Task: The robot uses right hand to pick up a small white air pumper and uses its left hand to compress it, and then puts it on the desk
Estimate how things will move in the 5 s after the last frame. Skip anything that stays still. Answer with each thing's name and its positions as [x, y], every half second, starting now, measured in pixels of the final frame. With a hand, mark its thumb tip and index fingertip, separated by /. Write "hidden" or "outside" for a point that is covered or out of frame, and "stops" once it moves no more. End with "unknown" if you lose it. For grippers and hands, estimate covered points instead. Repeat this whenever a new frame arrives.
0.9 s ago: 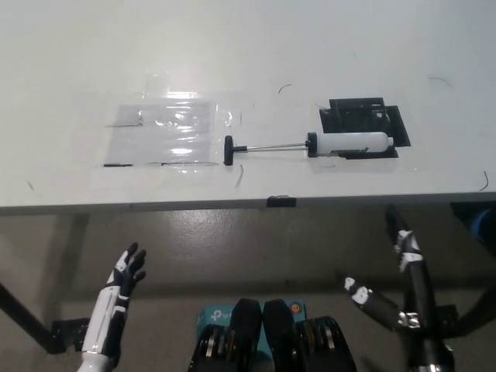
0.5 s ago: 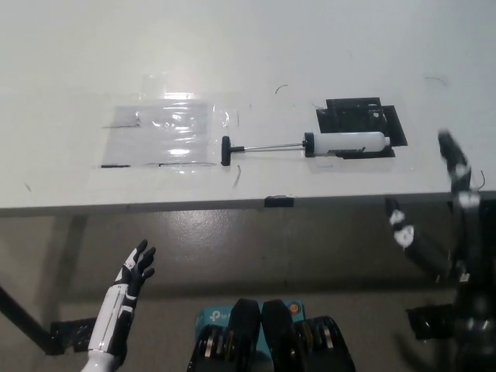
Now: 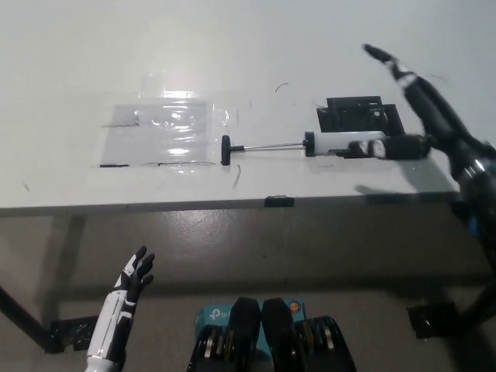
small white air pump: [315, 145] [315, 145] [315, 145] [315, 145] [315, 145] [310, 134] [322, 114] [311, 98] [280, 127] [259, 152] [257, 170]
left robot hand: [136, 275]/[144, 247] [131, 276]/[140, 247] [128, 275]/[138, 245] [127, 274]/[136, 244] [125, 274]/[134, 244] [122, 272]/[132, 244] [115, 270]/[125, 241] [110, 258]/[120, 225] [97, 201]/[109, 163] [85, 145]/[101, 86] [97, 146]/[119, 69]
right robot hand: [335, 153]/[363, 46] [337, 141]/[332, 71] [332, 154]/[320, 96] [337, 166]/[322, 109] [341, 164]/[325, 111] [342, 155]/[336, 114] [347, 150]/[345, 102] [343, 141]/[327, 79] [319, 157]/[290, 104] [311, 170]/[270, 126] [312, 189]/[267, 144]

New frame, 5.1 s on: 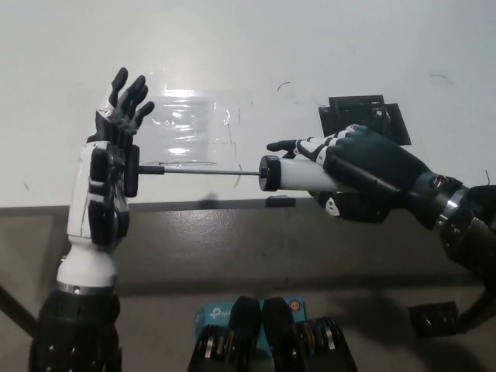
small white air pump: [257, 174] [257, 177] [250, 184] [262, 184] [271, 181] [299, 160] [344, 118] [346, 104] [333, 137] [330, 120] [330, 120]
left robot hand: [100, 149]/[124, 68] [98, 162]/[125, 71] [121, 169]/[146, 88] [175, 166]/[192, 103] [187, 170]/[202, 112] [84, 185]/[97, 133] [71, 243]/[83, 189] [107, 293]/[120, 228] [111, 300]/[122, 230] [110, 301]/[121, 232] [112, 295]/[124, 229]
right robot hand: [312, 193]/[267, 147] [310, 197]/[265, 152] [292, 205]/[239, 157] [285, 204]/[246, 166] [288, 199]/[242, 158] [315, 179]/[273, 133] [354, 144]/[327, 92] [357, 125]/[336, 79] [344, 150]/[323, 96] [358, 146]/[332, 64] [339, 188]/[345, 71]

